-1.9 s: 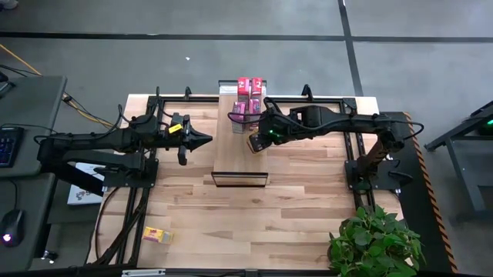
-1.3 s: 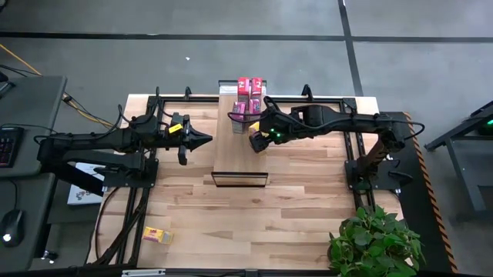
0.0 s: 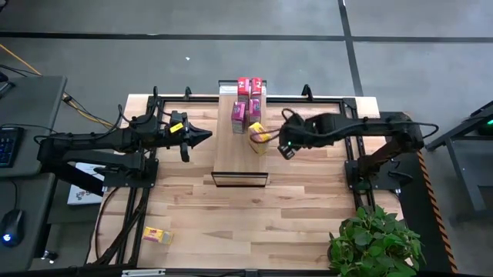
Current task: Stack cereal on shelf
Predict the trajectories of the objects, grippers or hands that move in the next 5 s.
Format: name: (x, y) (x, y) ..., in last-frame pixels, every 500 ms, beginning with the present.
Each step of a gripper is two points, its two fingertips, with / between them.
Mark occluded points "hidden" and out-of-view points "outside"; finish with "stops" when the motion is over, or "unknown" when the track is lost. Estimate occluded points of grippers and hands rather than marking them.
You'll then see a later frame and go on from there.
robot's left gripper: (212, 133)/(212, 133) (212, 133)/(212, 133) (212, 132)/(212, 132) (212, 131)/(212, 131) (211, 130)/(211, 130) (211, 128)/(211, 128) (211, 128)/(211, 128) (211, 128)/(211, 128) (211, 128)/(211, 128) (209, 134)/(209, 134) (197, 147)/(195, 153)
robot's right gripper: (292, 138)/(295, 135) (271, 137)/(271, 137) (268, 146)/(268, 146) (267, 151)/(267, 151) (268, 149)/(268, 149) (274, 142)/(274, 142) (273, 138)/(273, 138) (266, 141)/(266, 141) (264, 147)/(264, 147) (266, 150)/(266, 150) (285, 137)/(285, 137)

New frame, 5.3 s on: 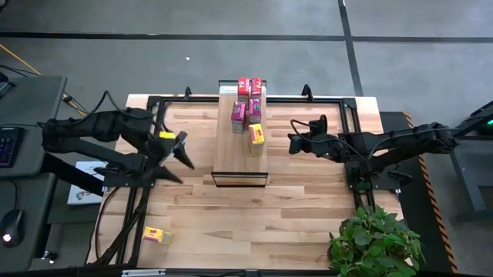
yellow cereal box: (157, 235) (157, 235) (157, 235) (157, 236) (158, 236) (158, 237) (163, 229) (194, 179) (230, 145) (238, 138) (238, 138)
robot's left gripper: (194, 168)/(184, 181) (170, 203)/(160, 219) (158, 228)/(151, 244) (157, 231)/(150, 247) (160, 228)/(154, 244) (162, 229)/(157, 243) (156, 235)/(153, 244) (194, 164)/(194, 172) (224, 137)/(226, 145) (229, 135)/(230, 143) (232, 131)/(235, 144)

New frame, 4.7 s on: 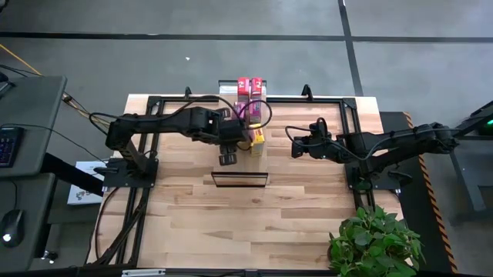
robot's left gripper: (232, 133)/(234, 142) (233, 128)/(235, 142) (219, 116)/(222, 125) (220, 128)/(220, 128) (228, 134)/(228, 134) (229, 142)/(229, 142) (231, 146)/(231, 146) (208, 133)/(208, 133) (195, 143)/(195, 143) (192, 148)/(192, 148) (195, 150)/(195, 150)
robot's right gripper: (294, 138)/(294, 138) (294, 138)/(294, 138) (293, 140)/(293, 140) (293, 139)/(293, 139) (293, 139)/(293, 139) (294, 138)/(294, 138) (294, 138)/(294, 138) (294, 138)/(294, 138) (284, 146)/(284, 146) (284, 149)/(284, 149) (307, 159)/(307, 159)

